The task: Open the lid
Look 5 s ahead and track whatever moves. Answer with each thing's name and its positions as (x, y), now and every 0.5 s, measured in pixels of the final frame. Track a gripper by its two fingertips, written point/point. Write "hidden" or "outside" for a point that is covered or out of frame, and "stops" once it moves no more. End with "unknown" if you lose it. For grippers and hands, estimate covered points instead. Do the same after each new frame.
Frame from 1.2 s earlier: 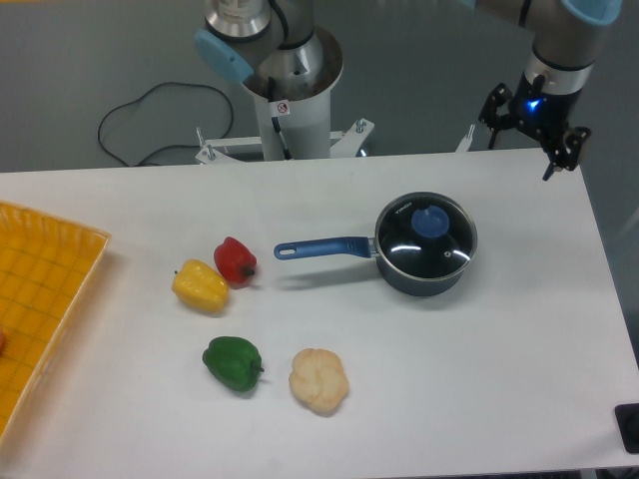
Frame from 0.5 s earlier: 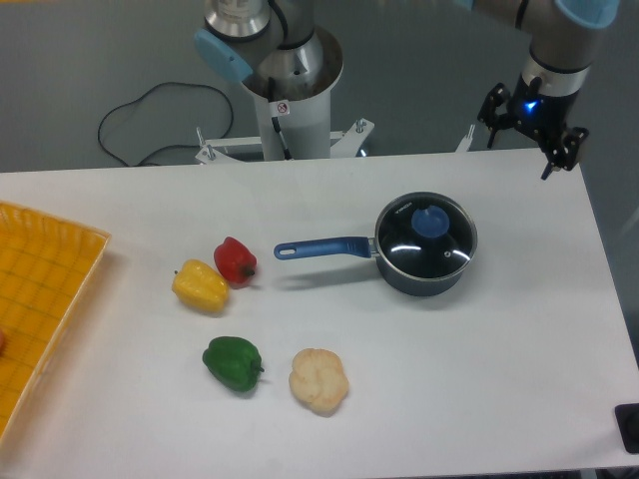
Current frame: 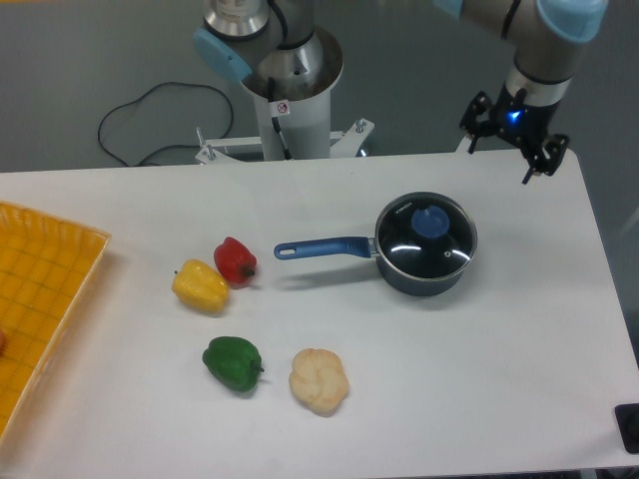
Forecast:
gripper: (527, 177)/(477, 150) (484, 198)/(431, 179) (465, 200)/(412, 188) (460, 201)/(406, 193) (459, 206)/(406, 197) (456, 219)/(404, 211) (459, 223)/(406, 215) (457, 227)/(405, 220) (457, 229)/(407, 223) (455, 229)/(408, 223) (451, 230)/(413, 225)

